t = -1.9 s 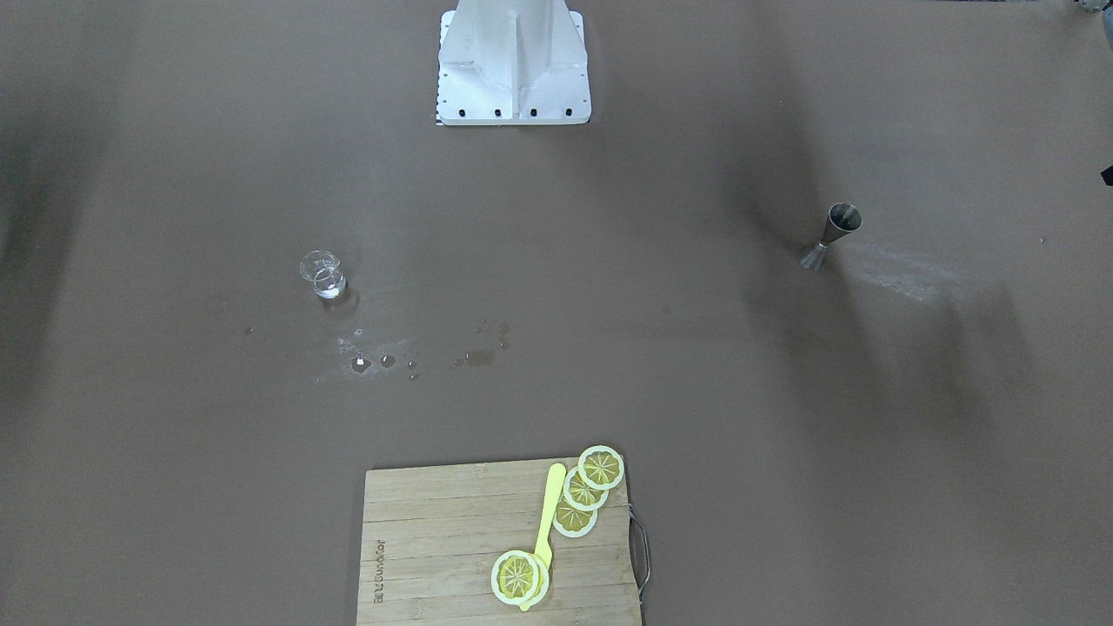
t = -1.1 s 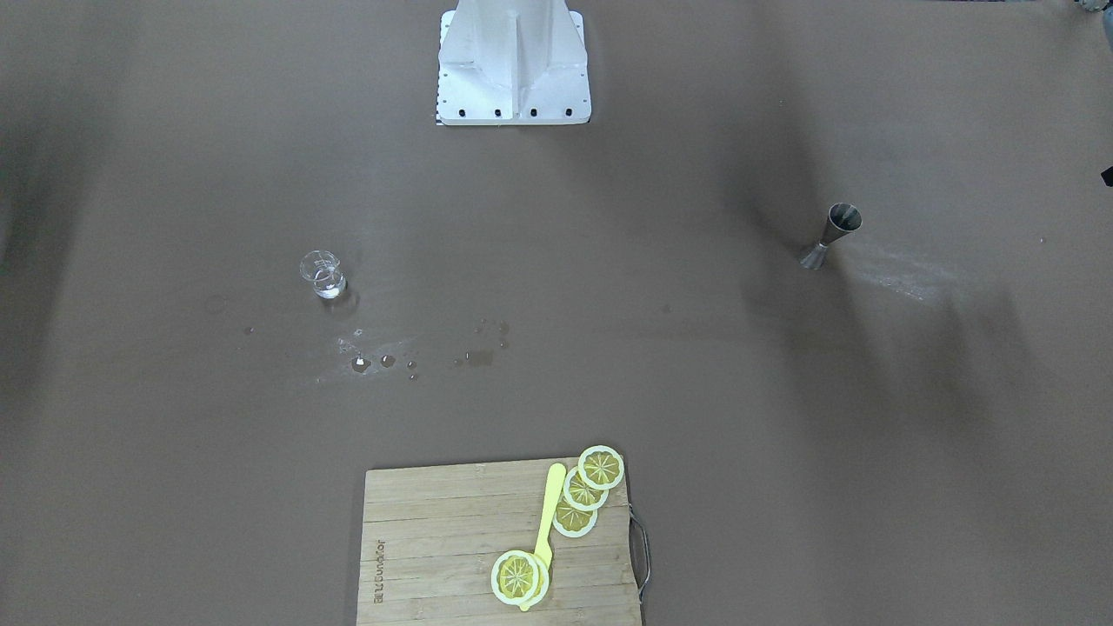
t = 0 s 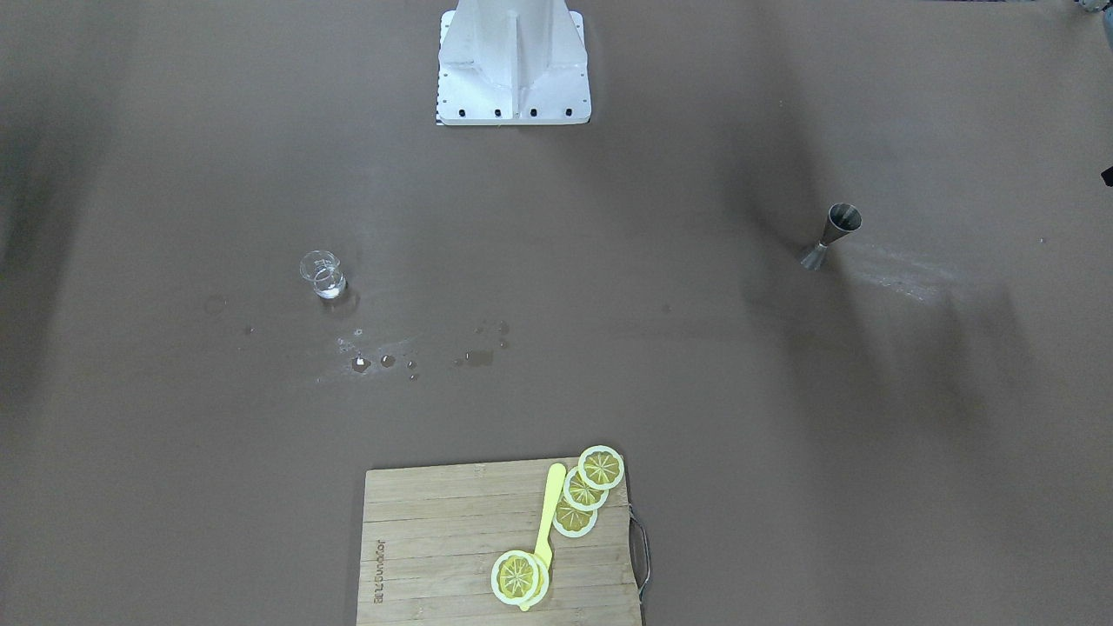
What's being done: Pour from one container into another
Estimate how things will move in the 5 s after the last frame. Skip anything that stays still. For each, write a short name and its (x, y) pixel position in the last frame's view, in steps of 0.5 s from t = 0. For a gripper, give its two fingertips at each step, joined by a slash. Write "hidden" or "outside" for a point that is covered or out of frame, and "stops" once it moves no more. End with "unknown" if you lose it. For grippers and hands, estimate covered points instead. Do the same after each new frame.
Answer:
robot's left gripper: outside/(1106, 179) outside/(1106, 179) outside/(1106, 179) outside/(1106, 179) outside/(1106, 179) outside/(1106, 179) outside/(1108, 185) outside/(1067, 196) (1032, 251)/(973, 216) (922, 247)/(867, 207) (915, 237)/(852, 204)
robot's right gripper: outside outside outside outside (49, 310)/outside (104, 267)/(46, 313) (135, 245)/(84, 302) (157, 228)/(114, 290) (189, 237)/(149, 298) (200, 258)/(159, 316) (221, 259)/(183, 318)

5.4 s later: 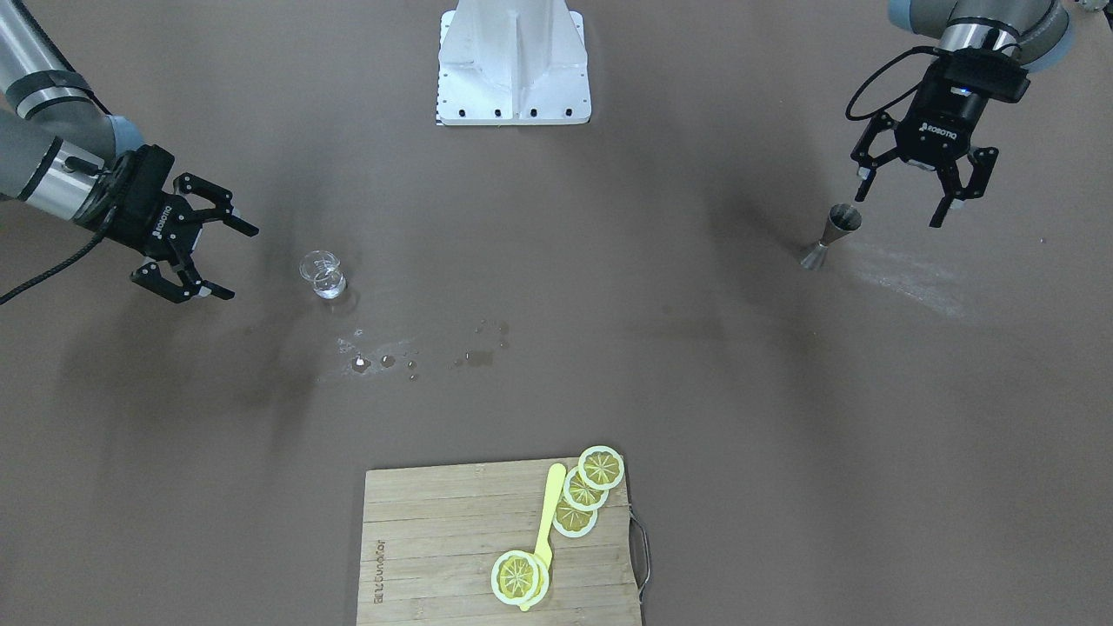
small clear glass cup: (323, 275) (323, 275) (323, 275) (323, 275) (323, 275) (323, 275) (323, 275) (323, 275) (319, 274) (300, 279) (263, 292)
robot's left gripper: (931, 226)/(861, 202) (900, 196)/(837, 166) (919, 187)/(854, 170) (883, 187)/(824, 175) (884, 188)/(826, 178) (880, 194)/(826, 187) (871, 200)/(819, 195) (870, 203)/(818, 198) (872, 207)/(819, 202) (861, 215)/(807, 214) (860, 231)/(806, 234)
robot's right gripper: (257, 237)/(235, 295) (277, 221)/(267, 275) (276, 232)/(269, 284) (291, 252)/(287, 304) (300, 265)/(296, 317) (311, 257)/(310, 309) (320, 251)/(321, 302) (329, 252)/(330, 300) (332, 256)/(334, 296) (315, 274)/(315, 302) (276, 291)/(272, 321)

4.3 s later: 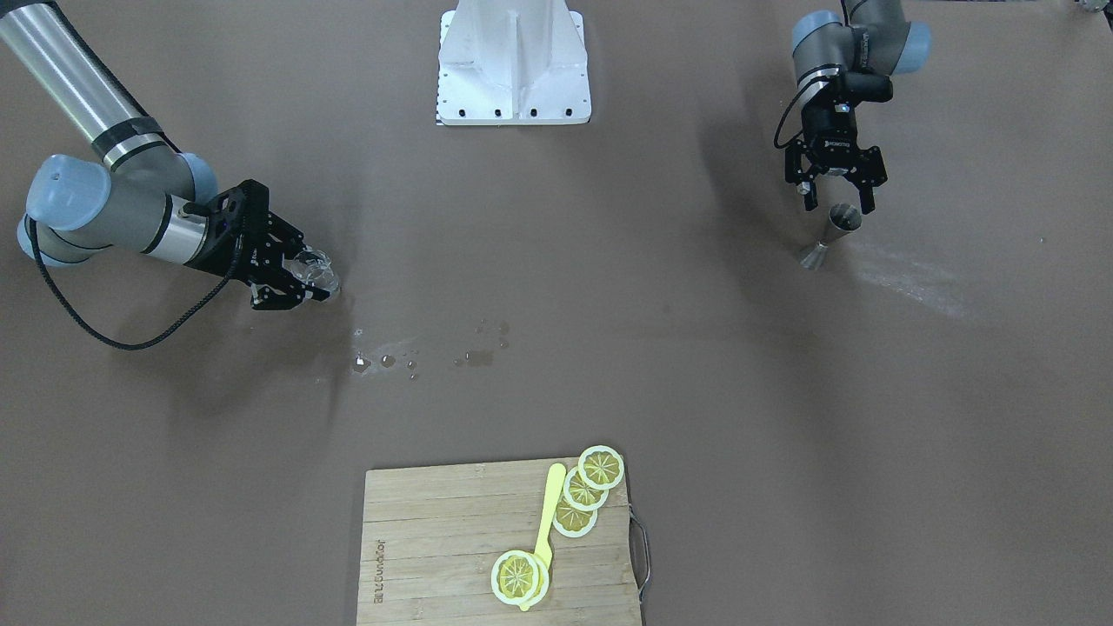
small clear glass cup: (315, 273) (278, 287) (241, 301) (208, 312) (192, 313) (175, 314) (180, 304) (191, 289) (184, 270) (196, 251) (240, 232)
steel double-cone jigger: (831, 237) (831, 237) (831, 237) (828, 237) (814, 239) (800, 241) (754, 259) (695, 282) (628, 283) (577, 288) (551, 300)
robot's left gripper: (867, 212)/(814, 209) (857, 223)/(803, 223) (860, 242)/(809, 247) (854, 249)/(812, 253) (842, 255)/(830, 257) (824, 262)/(812, 264) (757, 275)/(743, 277) (705, 310)/(690, 312) (639, 312)/(623, 312) (570, 315)/(553, 314) (527, 325)/(510, 323)
robot's right gripper: (327, 268)/(327, 296) (293, 283)/(291, 312) (255, 299)/(249, 330) (224, 309)/(215, 341) (201, 308)/(192, 341) (196, 310)/(186, 344) (214, 298)/(203, 335) (221, 284)/(209, 321) (212, 260)/(201, 298) (216, 248)/(204, 287) (256, 240)/(244, 281)

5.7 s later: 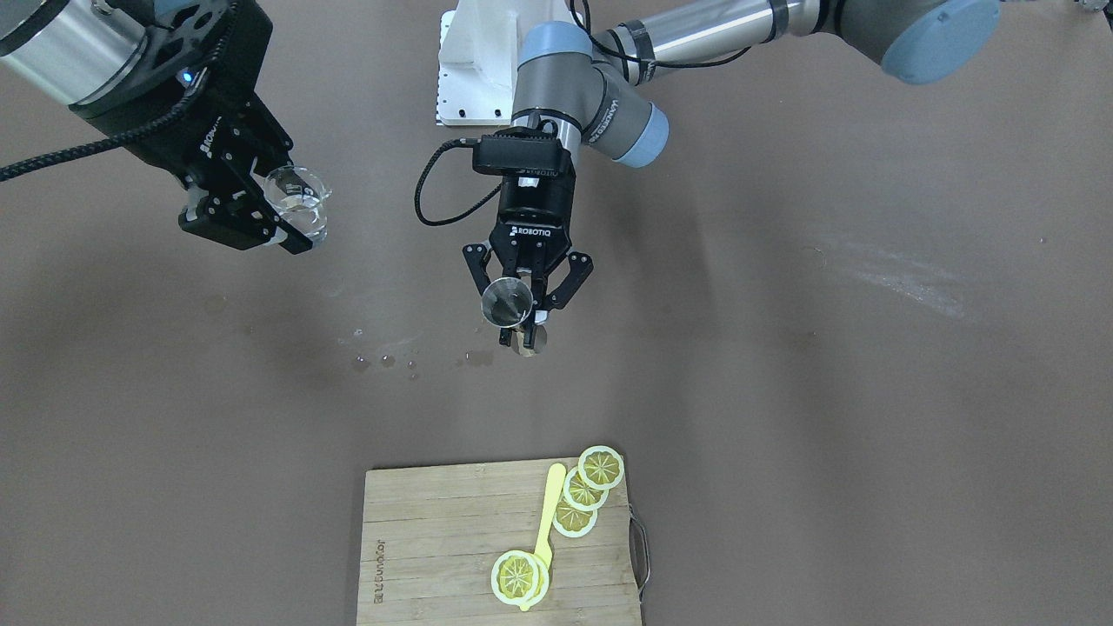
small clear glass cup: (299, 205) (322, 198) (337, 195) (336, 200) (339, 215) (368, 232) (377, 248) (386, 264) (396, 268) stops
steel double-cone jigger: (515, 317) (502, 317) (490, 317) (479, 312) (472, 305) (470, 304) stops
robot's left gripper: (527, 352)/(509, 350) (502, 354)/(484, 350) (492, 353)/(474, 349) (485, 345)/(468, 340) (479, 339)/(462, 334) (477, 338)/(461, 334) (466, 334)/(450, 328) stops
robot's right gripper: (319, 204)/(312, 244) (351, 196)/(347, 234) (366, 195)/(364, 232) (343, 199)/(338, 238) (349, 207)/(344, 249) (372, 236)/(370, 278) (370, 256)/(371, 299) (378, 260)/(381, 303) (381, 264)/(384, 306) (396, 259)/(400, 301) (394, 255)/(398, 297)

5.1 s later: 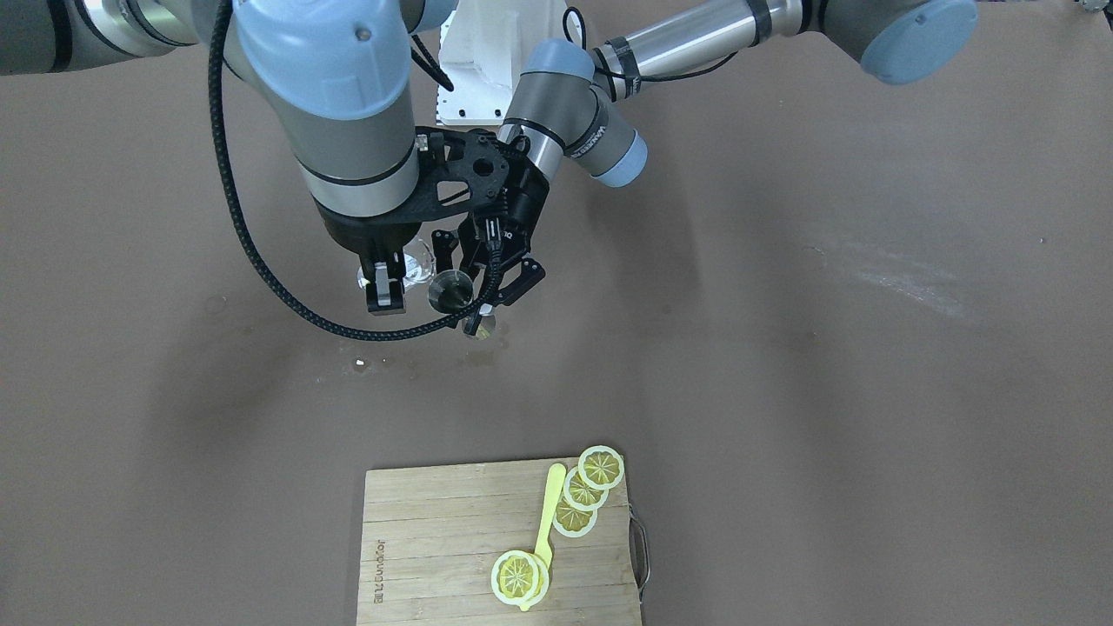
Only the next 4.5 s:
small clear glass cup: (400, 268) (398, 275) (401, 283) (399, 283) (397, 281) (398, 279) (399, 278) (399, 277) (349, 281) (300, 285)
robot's right gripper: (393, 254)/(397, 297) (381, 255)/(389, 298) (392, 264)/(401, 308) (390, 262)/(399, 306) (383, 259)/(393, 303) (390, 254)/(400, 298) (386, 253)/(398, 297) (391, 252)/(403, 296) (371, 256)/(380, 302) (304, 271)/(307, 321)

